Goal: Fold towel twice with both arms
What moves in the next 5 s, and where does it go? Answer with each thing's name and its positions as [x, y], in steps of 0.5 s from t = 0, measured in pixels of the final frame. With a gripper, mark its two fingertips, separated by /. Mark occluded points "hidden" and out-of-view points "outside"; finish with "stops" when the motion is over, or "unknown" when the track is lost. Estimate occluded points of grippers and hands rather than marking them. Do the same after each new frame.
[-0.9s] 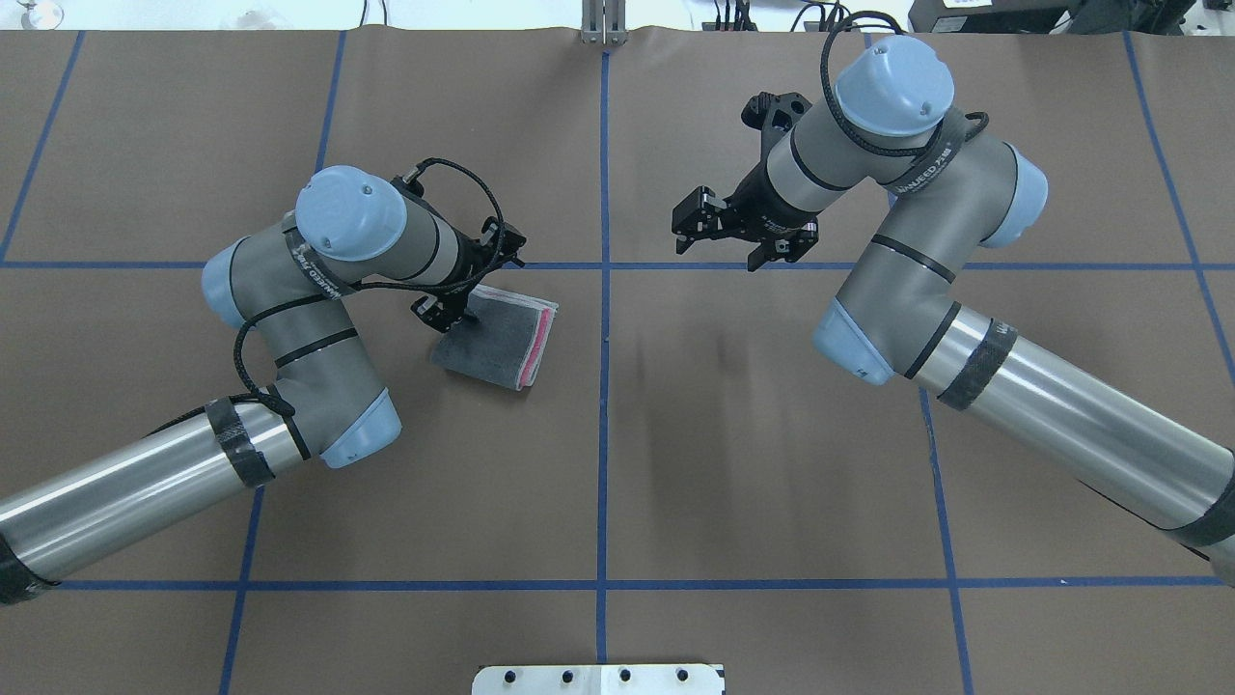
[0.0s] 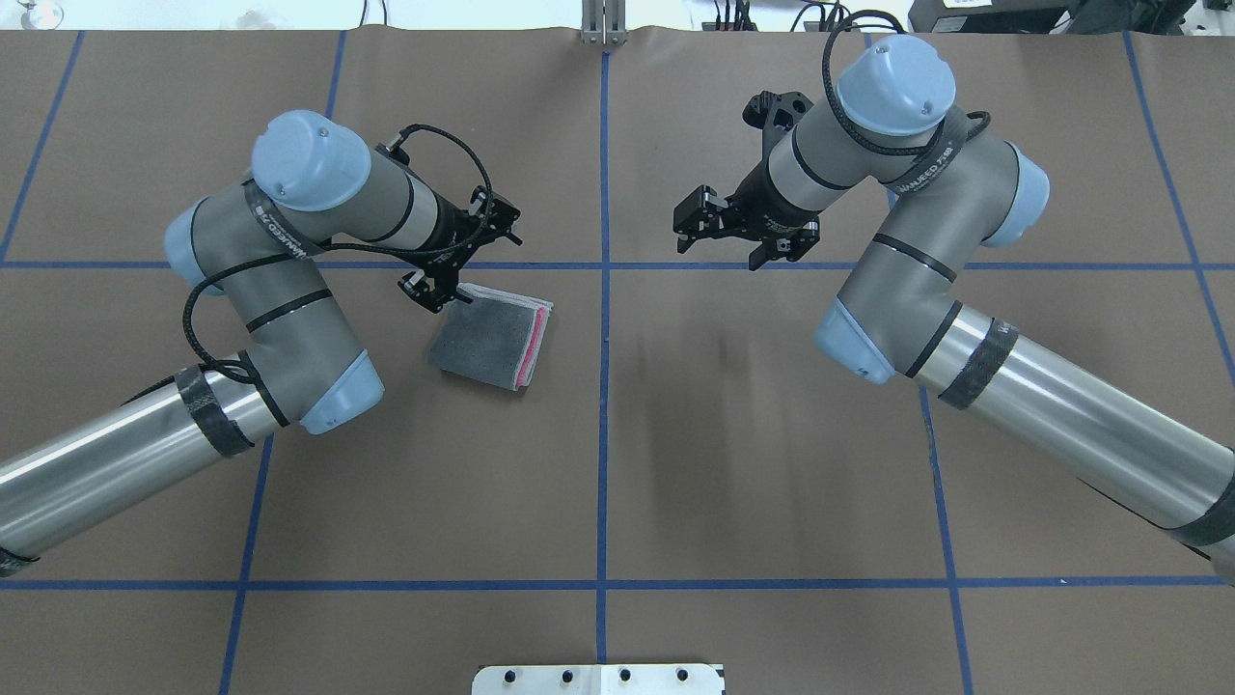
robot's left gripper: [470, 295]/[515, 242] [410, 217]/[459, 163] [261, 161]/[331, 133] [60, 158]/[140, 157] outside outside outside outside stops
robot's right gripper: [683, 247]/[748, 263] [745, 206]/[811, 217] [904, 158]/[974, 149] [1107, 132]/[1178, 115] outside outside outside outside outside outside outside

